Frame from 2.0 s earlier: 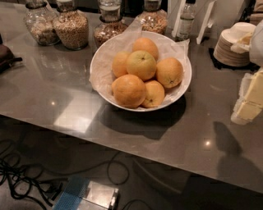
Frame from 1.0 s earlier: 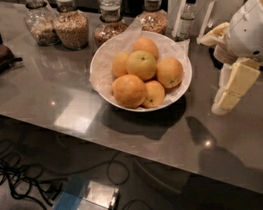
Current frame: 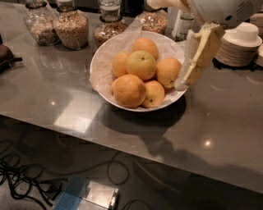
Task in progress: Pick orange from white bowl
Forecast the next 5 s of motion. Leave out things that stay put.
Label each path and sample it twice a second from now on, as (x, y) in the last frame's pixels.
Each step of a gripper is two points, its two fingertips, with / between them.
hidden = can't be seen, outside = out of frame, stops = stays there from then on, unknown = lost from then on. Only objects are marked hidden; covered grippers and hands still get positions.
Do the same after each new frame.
robot gripper with yellow fingers: (180, 87)/(150, 3) (175, 82)/(151, 3) (164, 66)/(155, 2) (157, 68)/(151, 14) (150, 69)/(148, 26) (150, 74)/(148, 36) (147, 72)/(145, 40) (143, 65)/(142, 46) (143, 65)/(142, 46) (142, 69)/(140, 50) (140, 73)/(138, 53)

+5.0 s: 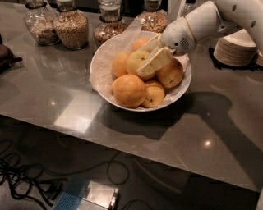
yellow-green orange: (141, 65) (141, 65) (141, 65) (141, 65) (140, 65) (141, 65) (145, 62) (169, 46) (192, 41) (204, 43) (200, 50)
robot gripper with yellow fingers: (140, 73)/(138, 53) (140, 74)/(138, 54) (141, 76)/(138, 54) (140, 75)/(139, 55) (139, 75)/(138, 55) (140, 74)/(139, 54) (144, 70)/(143, 50) (170, 55)/(169, 32) (192, 54)/(191, 23) (205, 62)/(202, 20) (205, 73)/(196, 24)

